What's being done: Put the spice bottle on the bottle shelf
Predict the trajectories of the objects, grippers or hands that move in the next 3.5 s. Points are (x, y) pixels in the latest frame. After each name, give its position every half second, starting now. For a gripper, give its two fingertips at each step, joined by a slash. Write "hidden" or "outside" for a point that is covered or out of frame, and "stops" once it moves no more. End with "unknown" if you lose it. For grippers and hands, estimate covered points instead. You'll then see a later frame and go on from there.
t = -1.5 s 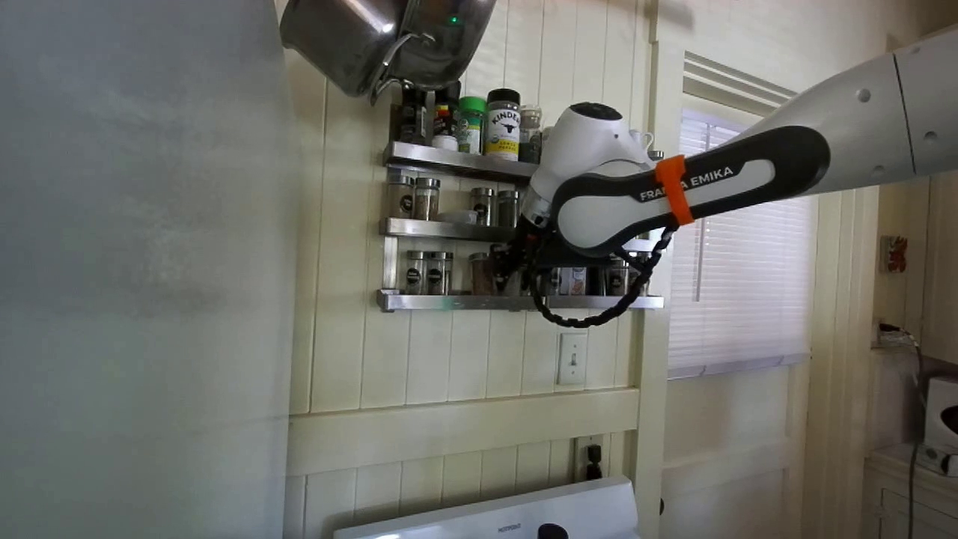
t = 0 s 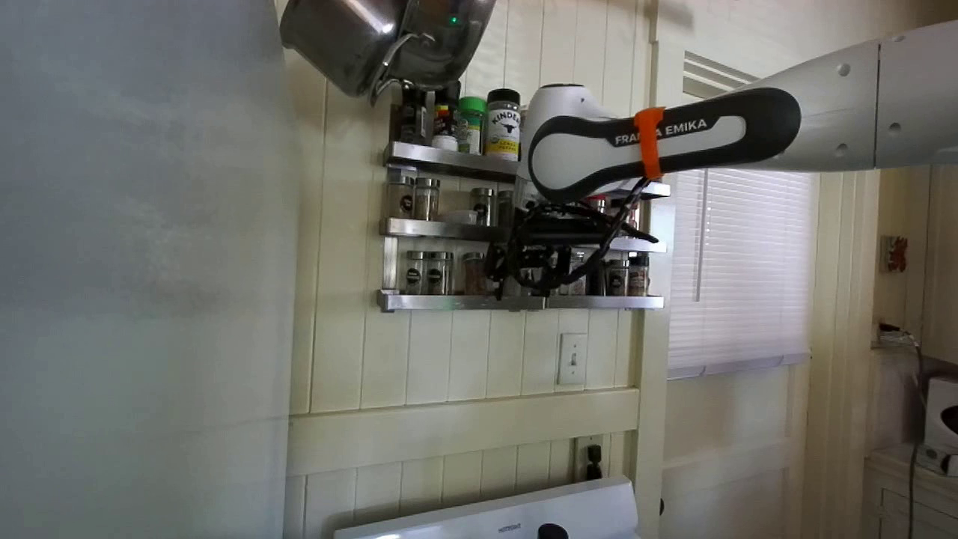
gripper: (544, 294)/(501, 298) (538, 292)/(508, 293) (513, 282)/(509, 282) (509, 277)/(509, 277) (507, 285)/(507, 285) (539, 291)/(523, 291) (594, 263)/(551, 261) (620, 263)/(568, 254)

